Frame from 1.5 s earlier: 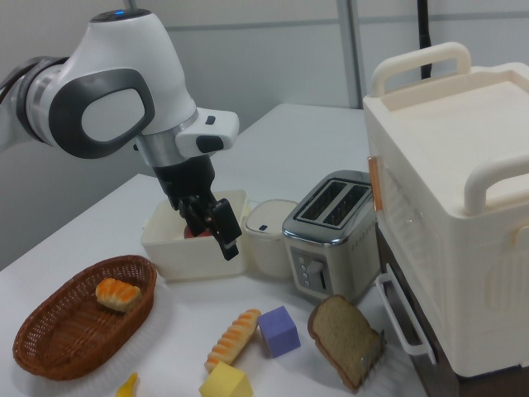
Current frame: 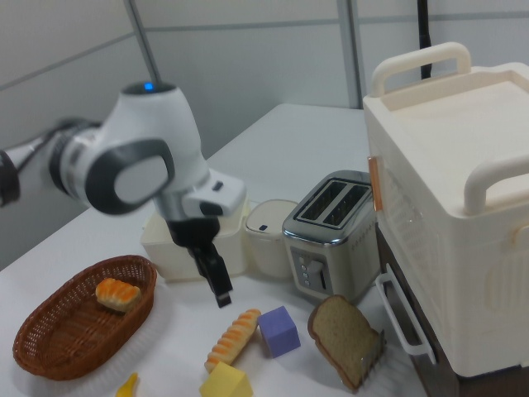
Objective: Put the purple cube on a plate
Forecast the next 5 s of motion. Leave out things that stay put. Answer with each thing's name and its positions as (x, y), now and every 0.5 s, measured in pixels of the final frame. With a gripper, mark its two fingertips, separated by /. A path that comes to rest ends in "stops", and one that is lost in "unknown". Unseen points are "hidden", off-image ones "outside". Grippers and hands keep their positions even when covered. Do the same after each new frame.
purple cube: (279, 332) (279, 332) (279, 332) (279, 332) (278, 329) (271, 306) (265, 285) hidden hidden hidden hidden
long striped bread roll: (233, 340) (233, 340) (233, 340) (233, 340) (234, 340) (239, 344) (243, 348) stops
gripper: (227, 305)/(209, 275) (272, 332)/(253, 305) (285, 327)/(266, 300) (290, 332)/(274, 304) (288, 343)/(274, 315) (289, 341)/(279, 323) (275, 294)/(263, 275) (330, 379)/(318, 349) outside outside outside

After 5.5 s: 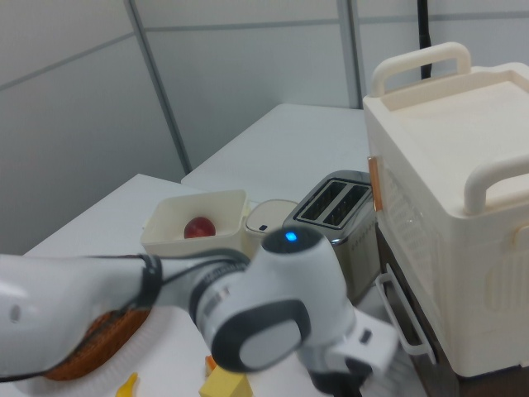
gripper: outside (286, 329)/(261, 300) (229, 316)/(206, 297) (226, 348)/(201, 331) (220, 370)/(195, 349) (222, 389)/(198, 366) outside/(206, 382) outside/(210, 387) stops

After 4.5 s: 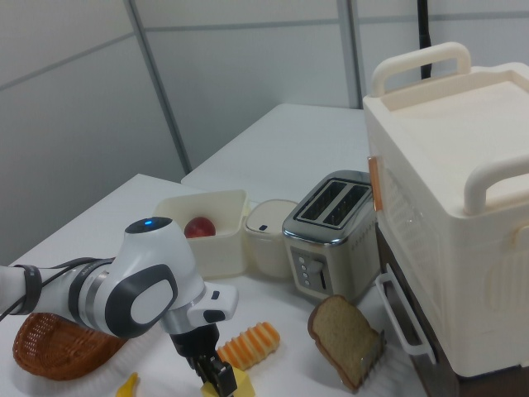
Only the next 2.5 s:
gripper: outside/(215, 390) outside/(213, 388) (237, 390)/(212, 370) (232, 312)/(208, 296) (216, 263)/(192, 245) (210, 262)/(186, 243)

